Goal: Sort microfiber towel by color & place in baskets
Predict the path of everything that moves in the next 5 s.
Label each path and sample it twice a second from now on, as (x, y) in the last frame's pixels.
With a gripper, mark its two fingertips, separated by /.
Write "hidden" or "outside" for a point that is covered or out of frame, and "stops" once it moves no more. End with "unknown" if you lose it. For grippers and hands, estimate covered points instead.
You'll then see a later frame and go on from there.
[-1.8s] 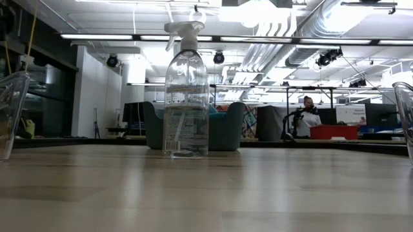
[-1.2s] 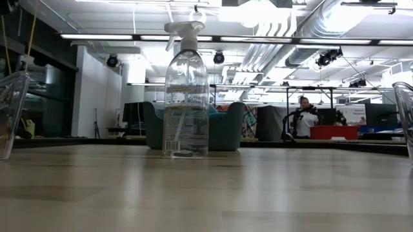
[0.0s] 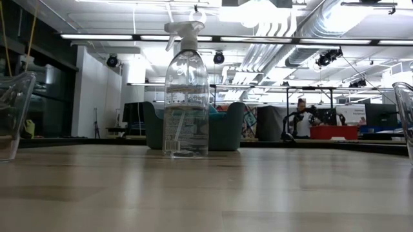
robot's left gripper: outside outside outside outside (113, 18)/(113, 18) (107, 27)/(107, 27) (108, 36)/(108, 36) (108, 37)/(108, 37) (108, 37)/(108, 37) (108, 37)/(108, 37) (107, 33)/(107, 33)
robot's right gripper: outside outside outside outside (230, 1)/(231, 2) (286, 13)/(286, 13) (300, 54)/(300, 54) (310, 39)/(310, 39) (311, 55)/(311, 55) (311, 66)/(311, 66) (316, 54)/(316, 54)

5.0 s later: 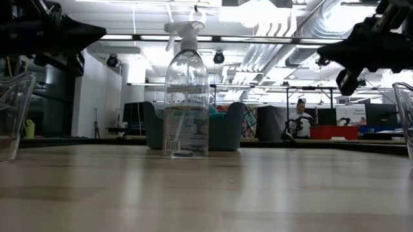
robot's right gripper: (316, 54)/(316, 54) (325, 35)/(325, 35) (325, 37)/(325, 37) (324, 39)/(324, 39) (324, 40)/(324, 40) (324, 40)/(324, 40) (323, 43)/(323, 43) (323, 62)/(323, 62) stops

